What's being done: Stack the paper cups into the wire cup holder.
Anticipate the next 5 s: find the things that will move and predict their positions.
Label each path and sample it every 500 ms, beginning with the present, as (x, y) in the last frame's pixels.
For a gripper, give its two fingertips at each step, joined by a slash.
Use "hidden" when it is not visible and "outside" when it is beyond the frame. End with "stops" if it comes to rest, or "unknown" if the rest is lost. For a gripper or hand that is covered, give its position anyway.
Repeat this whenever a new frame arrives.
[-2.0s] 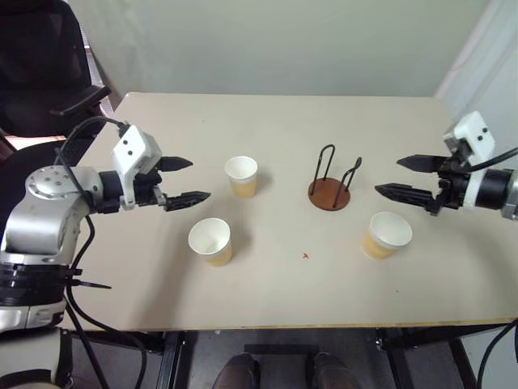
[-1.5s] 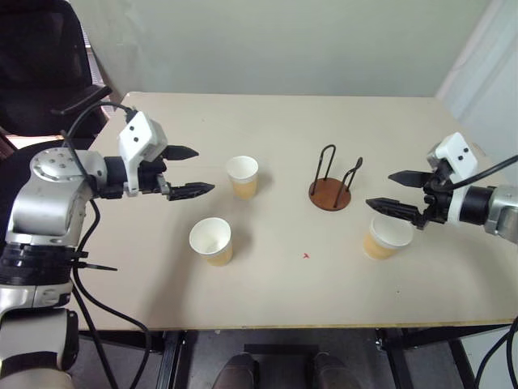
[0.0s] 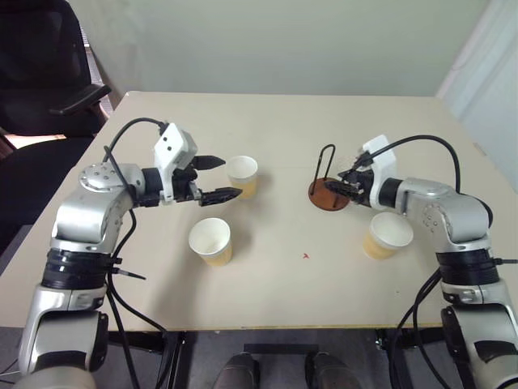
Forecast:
wire cup holder with wooden base: (333, 182) (325, 210) (313, 241) (298, 250) (299, 251) stops
paper cup with tan sleeve: (211, 241) (211, 241) (211, 241) (211, 241) (211, 241) (211, 241) (211, 241) (228, 222) (256, 188) (290, 162) (305, 206)
left gripper: (226, 162)/(243, 190) (231, 177)/(239, 212) (236, 190)/(236, 229) (237, 191)/(237, 230) (238, 194)/(236, 233) (220, 213)/(208, 255) (218, 233)/(200, 274) (231, 224)/(221, 262) (252, 188)/(255, 222) (278, 160)/(293, 190) (298, 207)/(302, 230)
right gripper: (338, 174)/(323, 183) (334, 204)/(327, 211) (325, 236)/(324, 241) (311, 246)/(309, 252) (339, 242)/(340, 287) (358, 215)/(353, 252) (359, 200)/(356, 242) (367, 199)/(366, 245) (379, 204)/(381, 254) (392, 206)/(394, 259) (405, 203)/(402, 261)

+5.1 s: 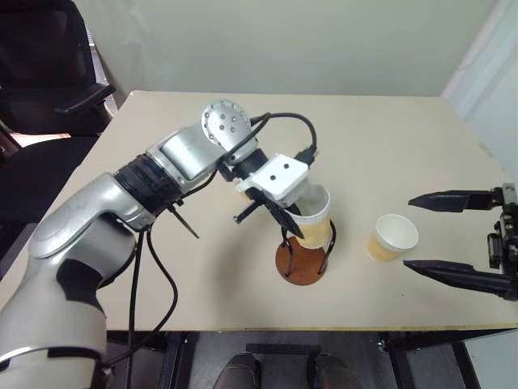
paper cup with tan sleeve: (308, 215) (308, 250) (308, 250) (308, 250) (307, 250) (304, 250) (305, 250) (309, 251) stops
paper cup with tan sleeve: (393, 237) (393, 237) (393, 237) (398, 236) (372, 216) (332, 196) (321, 210) (318, 226) (312, 245) stops
left gripper: (302, 216)/(304, 238) (312, 218)/(294, 245) (287, 175)/(277, 217) (277, 174)/(269, 217) (271, 180)/(264, 222) (267, 182)/(259, 224) (269, 181)/(260, 223) (268, 180)/(260, 222) (268, 175)/(261, 215) (259, 156)/(256, 192) (254, 165)/(252, 193)
right gripper: (408, 203)/(403, 262) (405, 210)/(399, 262) (395, 223)/(388, 264) (394, 237)/(388, 257) (375, 224)/(366, 238) (342, 204)/(331, 223) (330, 220)/(324, 237) (325, 225)/(327, 244) (326, 189)/(344, 226) (366, 159)/(367, 199) (380, 162)/(380, 203)

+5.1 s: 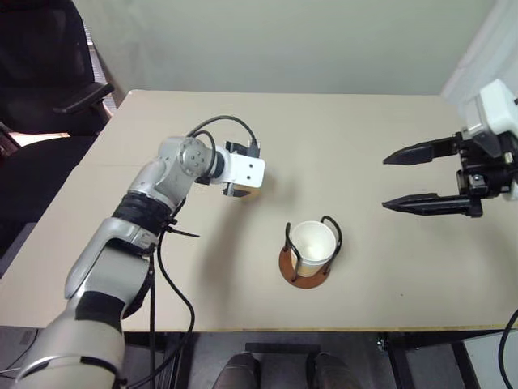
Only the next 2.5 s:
paper cup with tan sleeve: (246, 177) (248, 175) (265, 175) (290, 184) (304, 203) (311, 218)
left gripper: (253, 166)/(251, 193) (250, 174)/(248, 191) (261, 178)/(262, 190) (280, 187)/(285, 202) (293, 203)/(296, 220) (299, 216)/(299, 233)
right gripper: (383, 162)/(382, 204) (386, 170)/(385, 211) (398, 176)/(398, 217) (412, 187)/(412, 229) (417, 200)/(415, 246) (418, 209)/(416, 259)

